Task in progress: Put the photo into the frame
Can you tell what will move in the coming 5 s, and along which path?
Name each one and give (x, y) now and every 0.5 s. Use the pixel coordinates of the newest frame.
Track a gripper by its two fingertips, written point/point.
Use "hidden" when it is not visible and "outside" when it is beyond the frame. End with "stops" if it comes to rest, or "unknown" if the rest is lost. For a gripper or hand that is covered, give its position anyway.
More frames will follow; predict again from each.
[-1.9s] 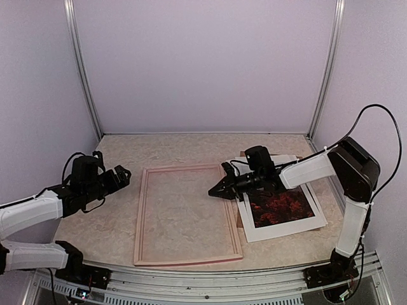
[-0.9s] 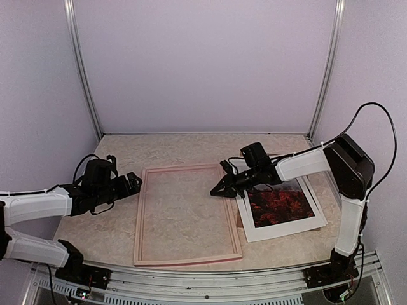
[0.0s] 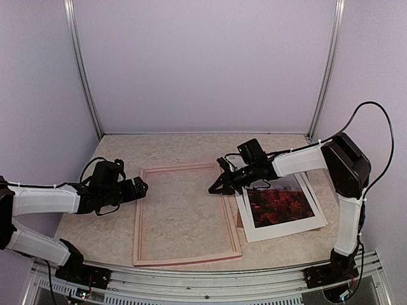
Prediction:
robot's left gripper: (126, 193)/(147, 186) (126, 193)/(147, 186) (126, 193)/(147, 186) (126, 193)/(147, 187) (126, 191)/(147, 184) (138, 188)/(159, 184) (159, 196)/(181, 194) (166, 202)/(188, 201) (155, 193)/(179, 192) (125, 192)/(146, 189) (133, 196)/(143, 195)
robot's right gripper: (210, 191)/(211, 191) (211, 191)/(211, 191) (211, 192)/(211, 192) (211, 191)/(211, 191) (209, 192)/(215, 196) (206, 190)/(217, 196) (206, 188)/(221, 193) (210, 186)/(226, 189) (217, 176)/(234, 176) (231, 186)/(249, 184) (245, 183)/(263, 182)

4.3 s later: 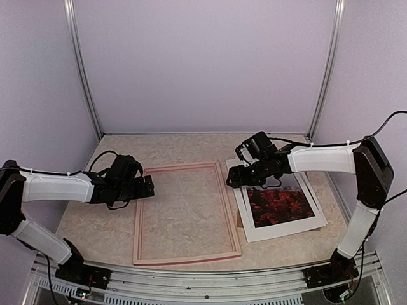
pink wooden picture frame: (182, 212) (182, 208) (181, 204) (180, 200) stops
white mat board: (274, 194) (274, 194) (274, 194) (274, 194) (274, 194) (274, 194) (271, 193) (271, 192) (269, 190) (267, 188) (268, 187)
robot's left gripper: (130, 190)/(153, 186) (129, 196)/(141, 195) (136, 193)/(142, 192) (138, 179)/(142, 179) (124, 164)/(143, 159) (121, 155)/(141, 148) (126, 160)/(147, 154) (158, 171)/(180, 171) (199, 187)/(220, 190) (221, 187)/(241, 187) (225, 199)/(245, 196)
robot's right gripper: (227, 183)/(245, 181) (243, 182)/(261, 181) (248, 184)/(266, 183) (274, 176)/(292, 177) (290, 178)/(307, 179) (294, 182)/(307, 182) (296, 181)/(303, 181) (300, 180)/(304, 180) (301, 171)/(305, 172) (300, 164)/(303, 165) (299, 164)/(302, 164)

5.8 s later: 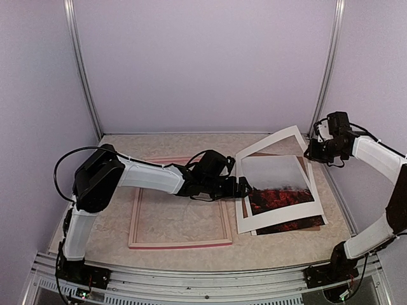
white mat board: (273, 182) (277, 182) (277, 182) (276, 183) (276, 182) (273, 186) (270, 197) (274, 195) (275, 193) (272, 190) (267, 188)
robot's left gripper: (231, 194)/(252, 191) (237, 197)/(255, 196) (240, 199)/(251, 198) (239, 199)/(248, 198) (239, 189)/(247, 189) (234, 185)/(243, 184) (233, 193)/(241, 191) (241, 190)/(241, 190) (242, 189)/(242, 189) (241, 189)/(243, 188) (237, 190)/(241, 188)
robot's right gripper: (305, 155)/(309, 155) (309, 154)/(312, 155) (308, 154)/(312, 156) (307, 159)/(311, 160) (305, 163)/(311, 165) (301, 171)/(311, 174) (298, 180)/(308, 183) (286, 182)/(296, 184) (256, 188)/(264, 190) (242, 185)/(250, 185) (239, 185)/(247, 186)

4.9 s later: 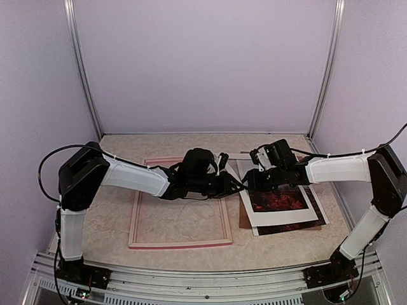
white mat board: (269, 188) (262, 188) (257, 189) (238, 192) (210, 195) (182, 197) stops
robot's left gripper: (239, 189)/(243, 188) (236, 188)/(238, 187) (231, 189)/(231, 189) (203, 174)/(203, 173) (158, 183)/(158, 183) (145, 196)/(145, 196) (138, 196)/(139, 196) (140, 195)/(141, 195) (142, 198)/(143, 198) stops
robot's right gripper: (240, 185)/(248, 186) (236, 187)/(244, 188) (241, 183)/(252, 183) (254, 176)/(267, 175) (255, 176)/(268, 175) (251, 178)/(263, 176) (250, 181)/(262, 179) (249, 181)/(261, 179) stops

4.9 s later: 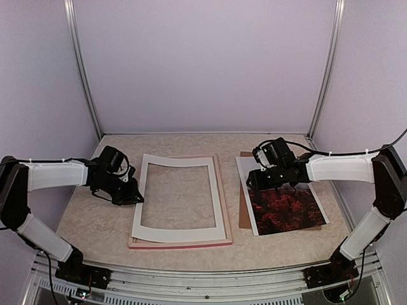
robot's left gripper: (142, 201)/(143, 200) (142, 199)/(143, 199) (144, 199)/(145, 199) (143, 199)/(147, 198) (134, 199)/(145, 195) (138, 189)/(155, 187) (161, 185)/(188, 189) (184, 195)/(210, 202) (221, 197)/(245, 204) (238, 211)/(260, 219) (231, 211)/(254, 217)
robot's right gripper: (248, 183)/(260, 181) (247, 186)/(259, 184) (247, 186)/(259, 184) (247, 186)/(259, 184) (247, 187)/(258, 185) (259, 182)/(273, 181) (298, 184)/(318, 187) (306, 194)/(323, 201) (303, 194)/(319, 201) (303, 196)/(317, 203) (302, 197)/(315, 203)

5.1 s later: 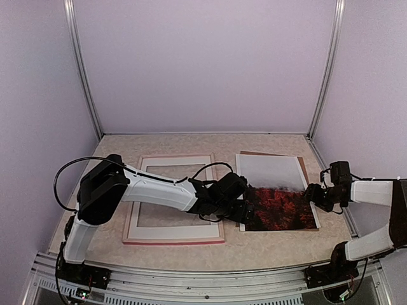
red forest photo: (273, 192) (273, 192) (273, 192) (273, 192) (271, 192) (266, 191) (265, 191) (265, 191) (266, 189) (267, 189) (269, 188)
robot's left gripper: (230, 210)/(252, 216) (228, 206)/(252, 211) (228, 205)/(251, 210) (228, 205)/(251, 210) (228, 203)/(251, 207) (229, 199)/(249, 200) (226, 197)/(247, 195) (225, 196)/(245, 193) (229, 195)/(244, 191) (232, 199)/(245, 194) (235, 198)/(247, 192)
robot's right gripper: (302, 196)/(316, 203) (303, 185)/(317, 191) (299, 184)/(313, 189) (296, 184)/(310, 189) (293, 184)/(307, 189) (288, 186)/(302, 189) (288, 188)/(303, 192) (288, 188)/(302, 192) (286, 189)/(300, 193) stops

